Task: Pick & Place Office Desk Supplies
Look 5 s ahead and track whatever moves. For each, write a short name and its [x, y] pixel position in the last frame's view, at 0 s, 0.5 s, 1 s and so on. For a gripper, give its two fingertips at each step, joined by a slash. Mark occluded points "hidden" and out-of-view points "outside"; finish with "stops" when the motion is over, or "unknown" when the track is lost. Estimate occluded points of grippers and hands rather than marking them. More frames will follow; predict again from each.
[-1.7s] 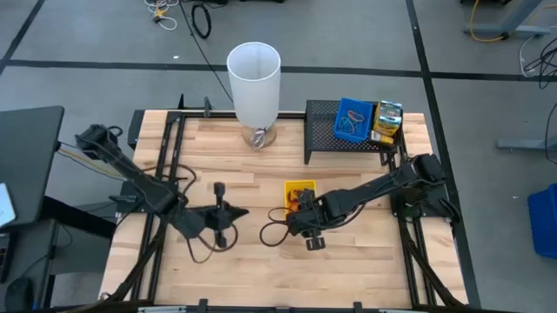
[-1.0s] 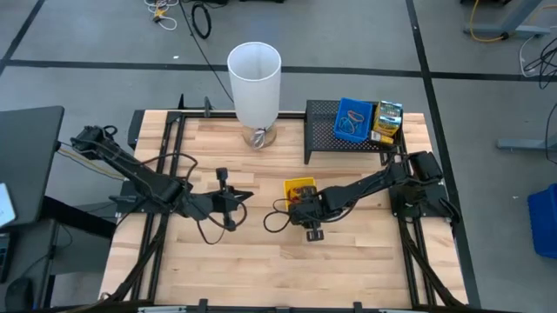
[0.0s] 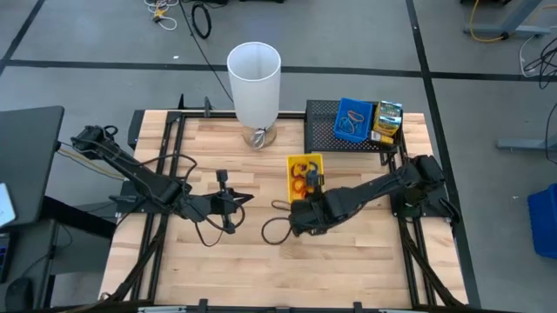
yellow basket of office supplies: [305, 178] [310, 142] [314, 121] [318, 120] stops
robot's left gripper: [253, 196]/[253, 196] [254, 197]/[254, 197] [254, 198]/[254, 199] [254, 198]/[254, 199] [254, 198]/[254, 199] [254, 198]/[254, 199] [254, 198]/[254, 199] [257, 198]/[257, 198] [253, 185]/[253, 186] [248, 171]/[248, 173] [252, 180]/[252, 182]
robot's right gripper: [307, 199]/[307, 199] [313, 160]/[313, 160] [314, 138]/[314, 138] [320, 137]/[320, 137] [322, 140]/[322, 140] [322, 142]/[323, 138] [319, 141]/[320, 130] [313, 149]/[314, 136] [331, 168]/[327, 151] [338, 168]/[334, 151] [343, 166]/[340, 149]

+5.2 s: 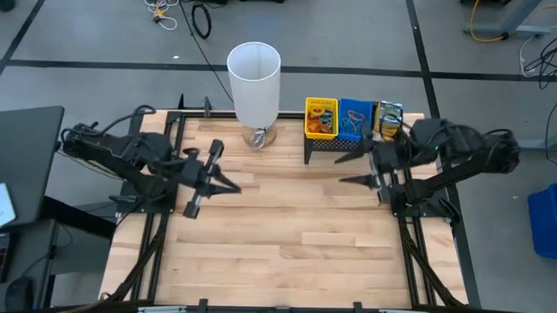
robot's left gripper: [243, 190]/[242, 192] [232, 189]/[232, 190] [228, 202]/[227, 203] [225, 206]/[225, 208] [227, 200]/[227, 202] [231, 186]/[231, 188] [232, 173]/[232, 174] stops
robot's right gripper: [338, 179]/[334, 162] [347, 213]/[341, 197] [362, 243]/[352, 230] [381, 265]/[370, 254] [364, 248]/[356, 236] [341, 214]/[339, 201] [335, 197]/[335, 184] stops

